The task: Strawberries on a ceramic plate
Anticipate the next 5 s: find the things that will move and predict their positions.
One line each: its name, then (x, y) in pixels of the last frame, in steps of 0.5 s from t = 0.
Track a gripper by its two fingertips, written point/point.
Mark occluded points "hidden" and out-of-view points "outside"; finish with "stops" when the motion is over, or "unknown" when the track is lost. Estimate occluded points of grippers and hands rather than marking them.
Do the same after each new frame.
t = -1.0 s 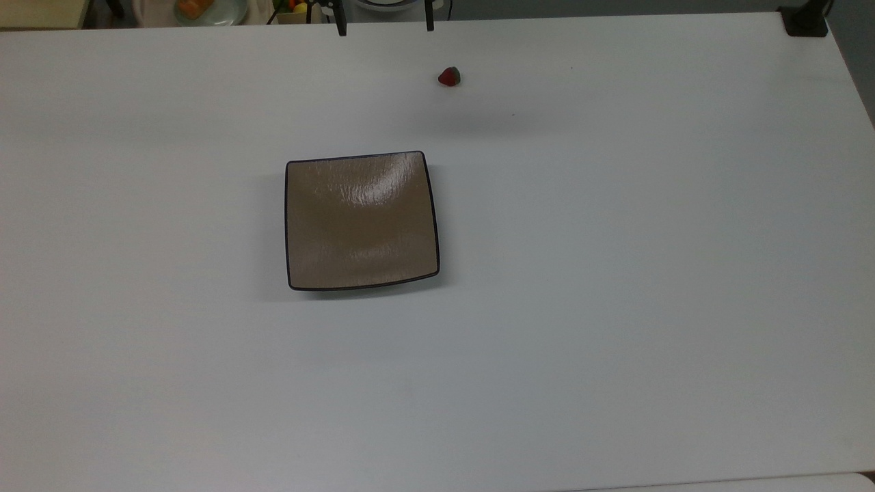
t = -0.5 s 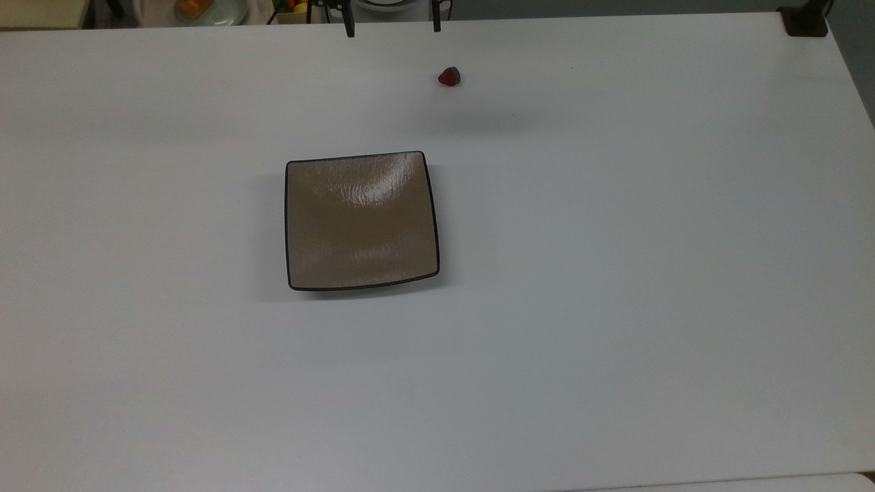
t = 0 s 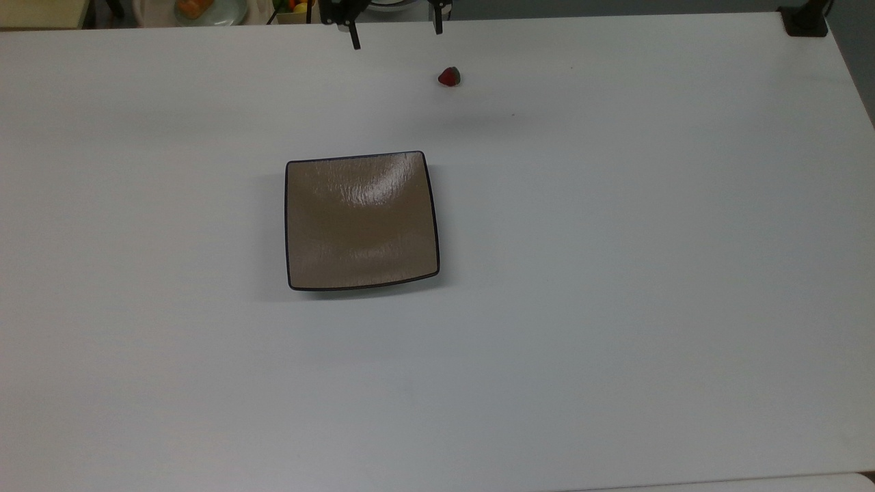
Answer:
red strawberry: (450, 77) (450, 77) (450, 77) (450, 77) (450, 77) (450, 77) (455, 66) (460, 37) (431, 31) (388, 84) (374, 156)
gripper: (358, 42)/(432, 27) (373, 44)/(431, 10) (410, 49)/(456, 13) (424, 65)/(463, 31) (428, 82)/(463, 49) (439, 83)/(456, 68) (443, 77)/(456, 66) (450, 36)/(466, 25) (412, 26)/(432, 16) (370, 90)/(392, 82) (365, 160)/(386, 153)

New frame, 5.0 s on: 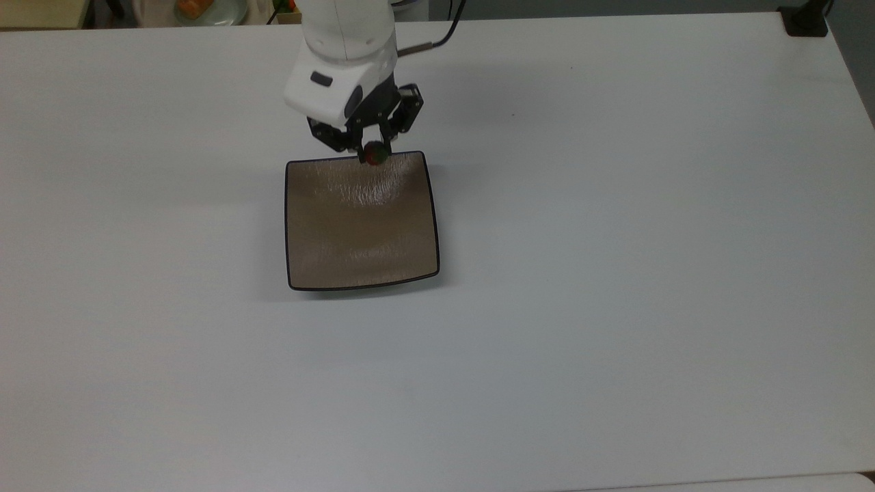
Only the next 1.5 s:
red strawberry: (375, 153) (374, 201) (376, 226) (375, 235)
gripper: (364, 157)/(386, 150) (365, 207)/(385, 201) (366, 228)/(390, 220) (346, 223)/(406, 207)

